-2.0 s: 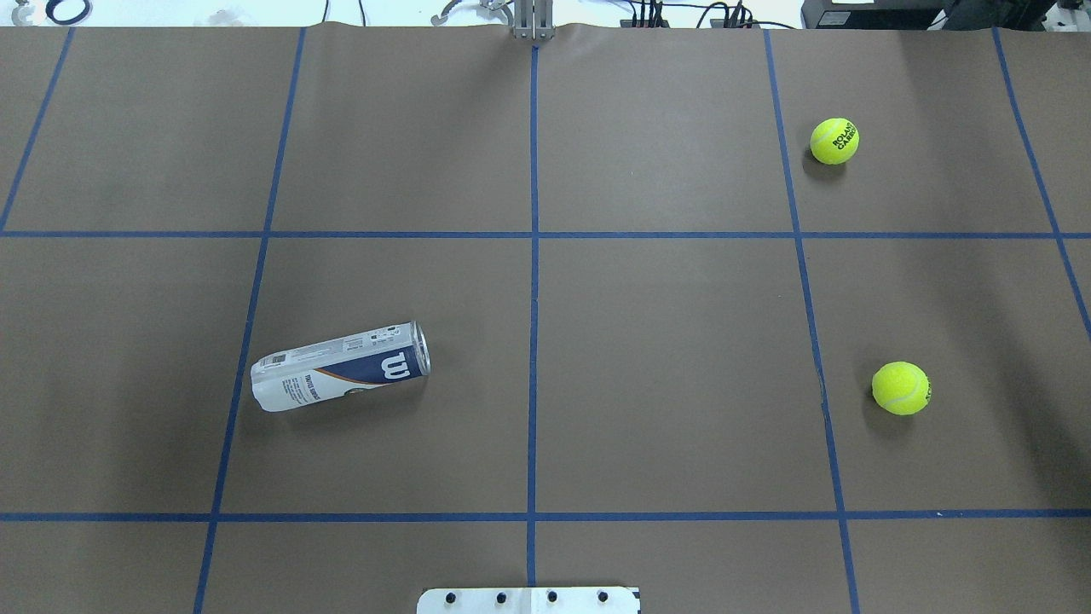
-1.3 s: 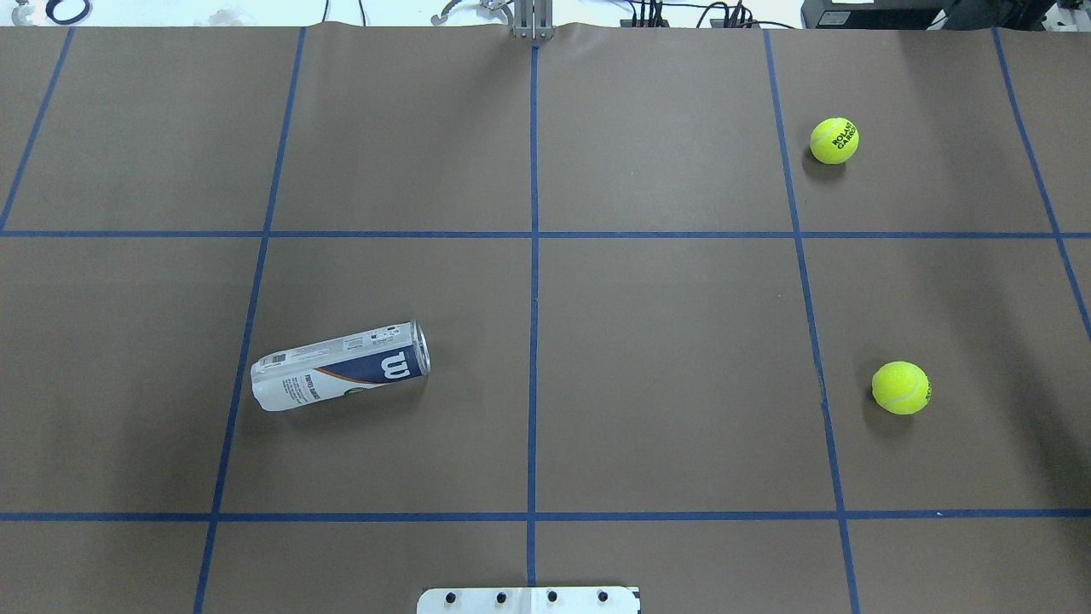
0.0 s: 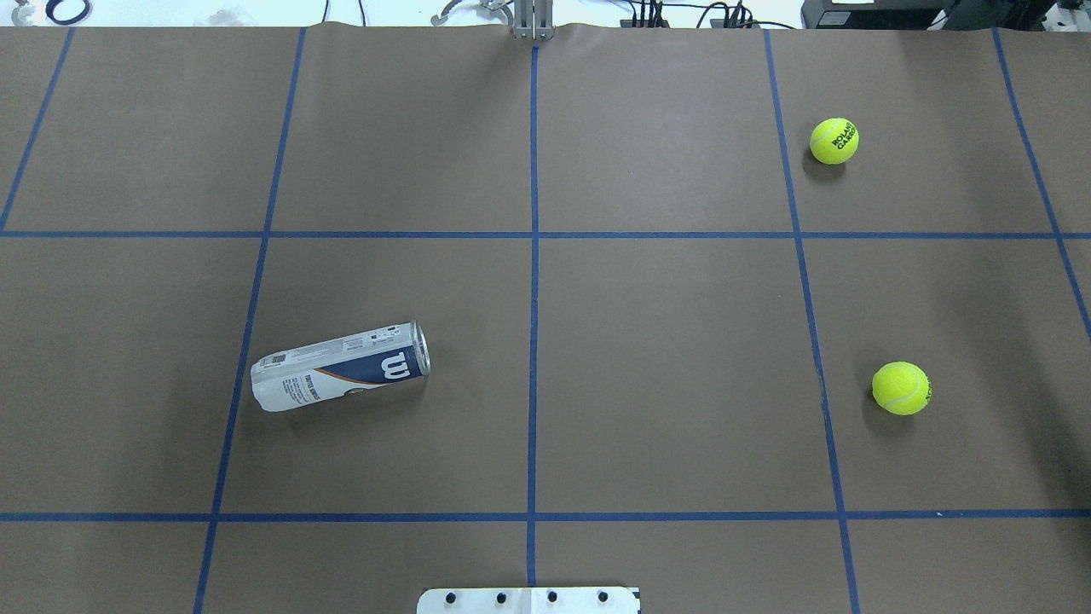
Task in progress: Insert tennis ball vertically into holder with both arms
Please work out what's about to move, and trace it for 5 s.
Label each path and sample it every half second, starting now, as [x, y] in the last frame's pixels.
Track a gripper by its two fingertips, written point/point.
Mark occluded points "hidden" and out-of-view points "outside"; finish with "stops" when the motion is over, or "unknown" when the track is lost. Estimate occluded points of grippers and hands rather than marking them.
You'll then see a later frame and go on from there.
robot's left gripper: outside [4, 174]/[54, 197] [200, 180]/[233, 228] [344, 249]/[367, 306] [400, 278]/[416, 339] [409, 297]/[423, 357] [407, 308]/[421, 367] [407, 321]/[421, 378] [409, 325]/[422, 382] [410, 329]/[422, 384] [427, 319]/[437, 369]

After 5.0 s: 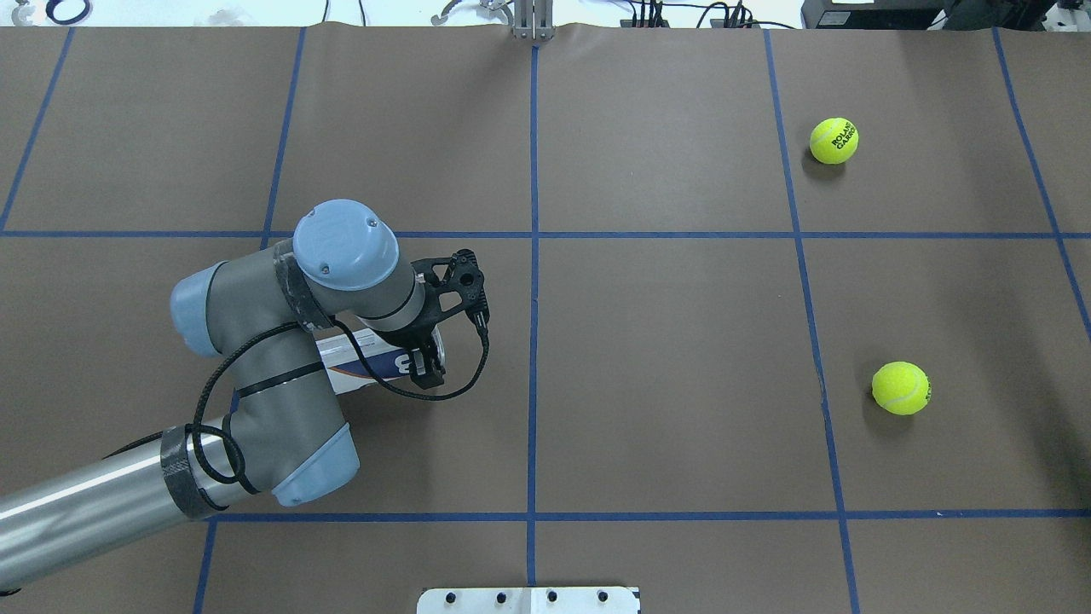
white and blue tennis ball can: [355, 363] [420, 317] [484, 270] [526, 244] [535, 243] [544, 242] [543, 245] [536, 250] [529, 253] [527, 258] [528, 266]
yellow tennis ball: [900, 387] [900, 387] [900, 387] [900, 387] [900, 387] [900, 387] [900, 387] [900, 387] [898, 382] [873, 356] [817, 308]
robot's left gripper: [427, 319]/[437, 369] [466, 230]/[486, 281] [500, 164]/[532, 213] [546, 170]/[587, 215] [539, 167]/[580, 208] [532, 169]/[574, 211] [529, 172]/[571, 215] [523, 178]/[564, 221] [516, 183]/[557, 226] [514, 188]/[554, 230] [515, 196]/[554, 240]
robot's right gripper: outside outside outside [1060, 293]/outside [920, 314]/[977, 314] [887, 369]/[948, 368] [885, 385]/[945, 383] [877, 384]/[937, 382] [878, 385]/[919, 384] [874, 344]/[914, 346] [801, 270]/[846, 278]

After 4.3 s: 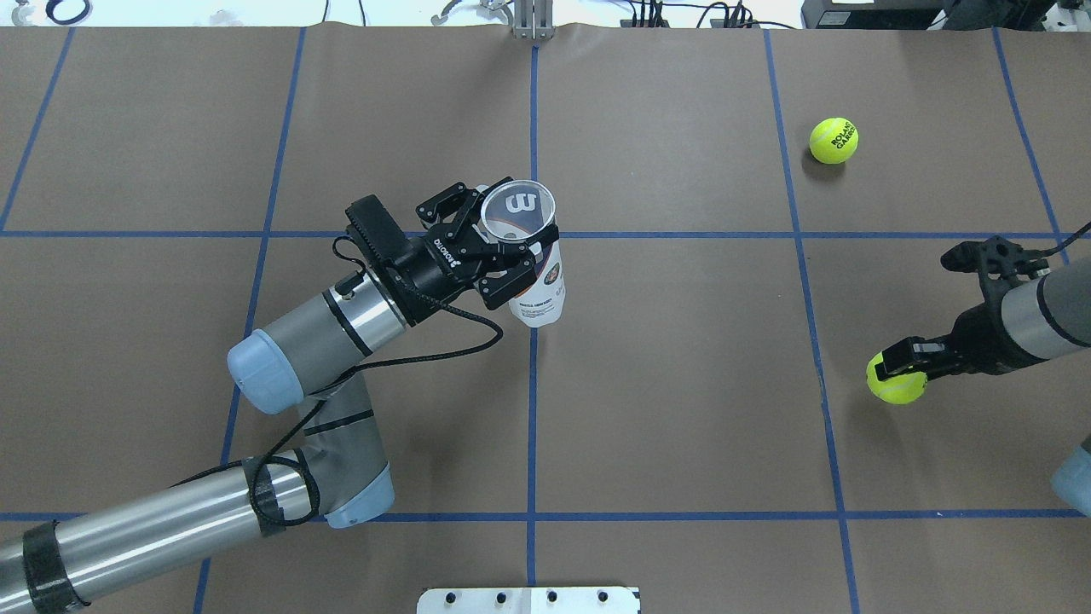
white and blue tennis ball can: [527, 254] [528, 262] [529, 271] [531, 279] [534, 288] [535, 295] stops
yellow tennis ball: [897, 377] [841, 329] [786, 280] [732, 238] [690, 236] [649, 235] [613, 238] [584, 244] [566, 249] [553, 256] [543, 261]
robot's left gripper: [515, 185]/[555, 227] [511, 193]/[550, 234] [520, 202]/[559, 248] [524, 220]/[563, 267] [529, 231]/[567, 278] [531, 236]/[569, 284] stops
robot's right gripper: [878, 373]/[917, 372] [837, 301]/[880, 306] [762, 242]/[811, 252] [710, 226]/[761, 240] [665, 223]/[717, 240] [626, 221]/[679, 240] [588, 226]/[641, 247] [565, 232]/[619, 253] [530, 235]/[584, 257] [521, 242]/[575, 264] [515, 247]/[570, 269]

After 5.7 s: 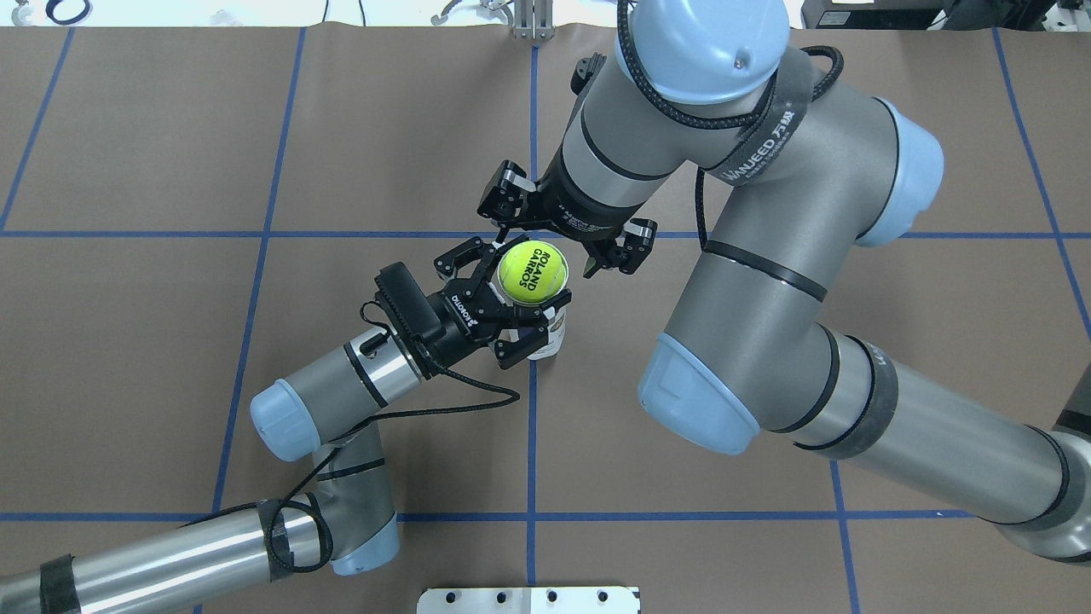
yellow tennis ball: [532, 273] [535, 319] stops
yellow tennis ball: hidden [834, 140] [834, 140] [834, 140] [834, 140] [831, 140] [829, 137] [800, 119] [687, 181] [577, 233] [535, 252]
robot's right gripper: [504, 239]/[584, 270] [572, 207]/[647, 238] [725, 147]/[794, 161] [777, 122]/[837, 130] [795, 125]/[853, 131] [800, 137]/[857, 140] [806, 138]/[851, 141] [777, 114]/[821, 121] [662, 168]/[710, 190] [542, 219]/[595, 250] [509, 235]/[563, 266]

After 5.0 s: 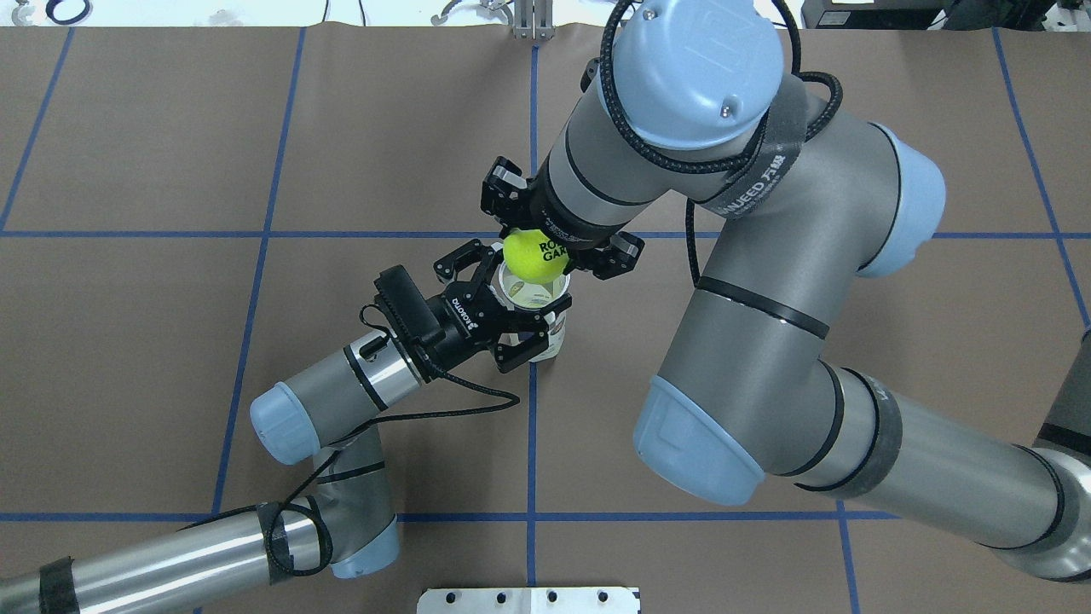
yellow tennis ball: [535, 252] [534, 258] [535, 259] [535, 276] [535, 292] [535, 302] stops
robot's left gripper: [529, 243]/[569, 295] [529, 243]/[570, 295] [528, 242]/[569, 295] [528, 242]/[569, 295] [472, 229]/[516, 291] [272, 154]/[322, 207] [92, 63]/[158, 85] outside/[39, 58] outside outside outside
robot's right gripper: [509, 235]/[563, 266] [506, 242]/[561, 272] [506, 242]/[563, 273] [500, 237]/[575, 277] [537, 240]/[611, 278] [683, 210]/[756, 232] [848, 169]/[925, 175] [928, 163]/[1006, 163] [999, 167]/[1075, 164] [1065, 189]/outside outside

